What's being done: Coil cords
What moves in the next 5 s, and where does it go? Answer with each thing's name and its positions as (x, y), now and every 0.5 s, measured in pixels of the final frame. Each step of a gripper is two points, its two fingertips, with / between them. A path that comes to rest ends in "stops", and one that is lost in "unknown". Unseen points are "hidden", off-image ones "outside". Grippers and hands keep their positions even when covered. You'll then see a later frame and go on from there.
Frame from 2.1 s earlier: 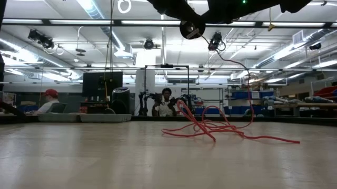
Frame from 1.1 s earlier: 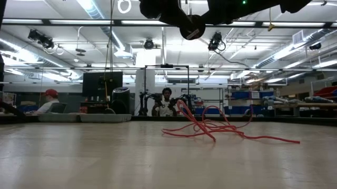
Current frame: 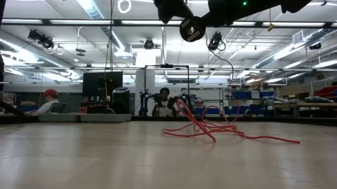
black spool: (193, 29) (192, 25) (190, 34) (192, 46) (194, 51) (194, 53) (192, 53) (187, 49) (189, 45) (187, 47) (184, 47)
red cord: (216, 119) (211, 120) stops
robot's left gripper: (192, 15)/(193, 17) (191, 10)/(192, 12) (192, 7)/(193, 7) (203, 1)/outside (190, 33)/(191, 33) (181, 50)/(182, 50) (180, 51)/(181, 51) (181, 50)/(181, 50) (182, 48)/(182, 48) (181, 50)/(181, 50) (177, 50)/(177, 50)
robot's right gripper: (197, 23)/(197, 23) (197, 18)/(197, 18) (193, 27)/(193, 27) (194, 38)/(194, 38) (198, 50)/(198, 50) (197, 51)/(197, 51) (193, 43)/(193, 43) (186, 42)/(186, 42) (186, 26)/(186, 30) (195, 11)/(195, 15) (196, 16)/(197, 20)

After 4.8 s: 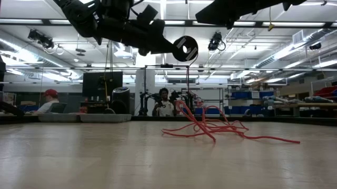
black spool: (185, 48) (183, 45) (181, 42) (179, 39) (182, 30) (184, 24) (181, 22) (179, 22) stops
red cord: (210, 122) (211, 121) (212, 120) (213, 119) (214, 118) stops
robot's left gripper: (178, 50)/(178, 50) (177, 47)/(177, 47) (174, 45)/(174, 45) (173, 42)/(173, 42) (176, 34)/(176, 34) (178, 28)/(178, 28) (175, 26)/(175, 26) (172, 25)/(172, 25) (175, 25)/(175, 25) (174, 28)/(174, 28) (174, 25)/(174, 25)
robot's right gripper: (196, 17)/(197, 20) (196, 32)/(199, 35) (193, 47)/(197, 48) (193, 50)/(197, 50) (190, 57)/(194, 56) (190, 56)/(193, 55) (186, 52)/(186, 52) (178, 38)/(178, 38) stops

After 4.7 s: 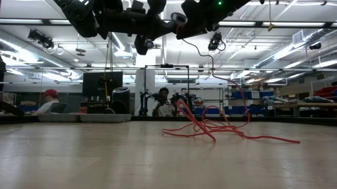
black spool: (179, 24) (179, 25) (178, 26) (179, 28) (181, 30) (182, 33) (184, 30) (185, 25) (186, 19) (186, 13) (186, 6)
robot's left gripper: (174, 28)/(174, 28) (172, 21)/(172, 21) (173, 29)/(173, 29) (176, 40)/(176, 40) (177, 41)/(177, 41) (177, 37)/(177, 37) (178, 36)/(178, 36) (178, 35)/(178, 35) (181, 26)/(181, 25) (182, 20)/(182, 20) (182, 12)/(182, 12)
robot's right gripper: (178, 38)/(178, 38) (176, 35)/(176, 35) (173, 35)/(173, 35) (169, 33)/(169, 33) (170, 39)/(170, 39) (170, 33)/(170, 33) (189, 42)/(187, 40) (195, 37)/(190, 29) (199, 33)/(195, 28) (193, 30)/(190, 27) (194, 18)/(195, 16)

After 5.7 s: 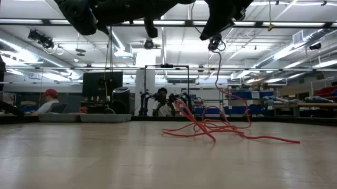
black spool: (186, 0) (187, 0) (187, 0) (187, 0) (187, 0) (186, 1) (183, 4) (180, 12) (181, 25) (181, 29) (183, 26)
red cord: (216, 113) (217, 113) (217, 113) (217, 113) (217, 113) (216, 114) (215, 115) (212, 117) stops
robot's left gripper: outside outside outside outside outside outside (178, 7)/(178, 7) (175, 16)/(175, 16) (176, 30)/(176, 30) (176, 33)/(176, 33) (178, 29)/(178, 29)
robot's right gripper: (202, 39)/(204, 39) (209, 39)/(211, 39) (209, 37)/(210, 38) (203, 42)/(205, 43) (204, 41)/(205, 42) (205, 41)/(205, 42) (190, 44)/(190, 44) (175, 48)/(175, 48) (175, 43)/(175, 43) (190, 38)/(188, 35) (193, 41)/(190, 36)

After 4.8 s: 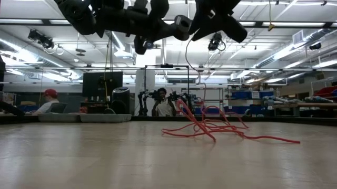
black spool: (182, 28) (184, 24) (185, 20) (185, 20) (186, 19) (189, 18) (190, 20) (193, 22) (194, 18) (195, 16) (193, 19)
robot's left gripper: (176, 32)/(176, 32) (179, 28)/(179, 28) (179, 25)/(179, 25) (179, 25)/(180, 25) (179, 24)/(179, 24) (182, 20)/(182, 20) (183, 26)/(183, 26) (185, 27)/(185, 27) (187, 24)/(187, 24) (188, 18)/(188, 18) (187, 24)/(187, 24)
robot's right gripper: (193, 40)/(189, 35) (192, 40)/(188, 35) (191, 41)/(187, 36) (189, 39)/(188, 39) (184, 29)/(184, 29) (176, 9)/(176, 9) outside (193, 4)/(194, 5) (203, 1)/(203, 3) (201, 4)/(201, 8) (195, 15)/(196, 17)

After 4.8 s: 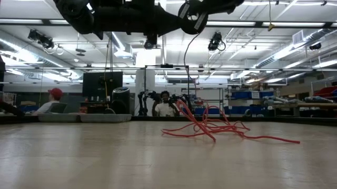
black spool: (193, 17) (193, 21) (192, 25) (192, 33) (192, 40) (192, 50) (189, 47) (187, 34) (186, 19) (181, 16) (182, 22)
robot's left gripper: (188, 21)/(188, 21) (186, 26)/(186, 26) (186, 27)/(187, 27) (174, 29)/(177, 26) (172, 25)/(174, 22) (179, 37)/(180, 35) (173, 46)/(175, 43) (169, 42)/(170, 36) (171, 50)/(173, 46) (177, 54)/(178, 49) (173, 54)/(173, 54)
robot's right gripper: (196, 14)/(196, 16) (195, 20)/(196, 22) (196, 23)/(196, 23) (197, 24)/(197, 24) (196, 37)/(196, 37) (196, 47)/(196, 47) (192, 46)/(192, 46) (195, 23)/(195, 23) (191, 13)/(191, 13) (184, 12)/(184, 12) (185, 18)/(185, 18)

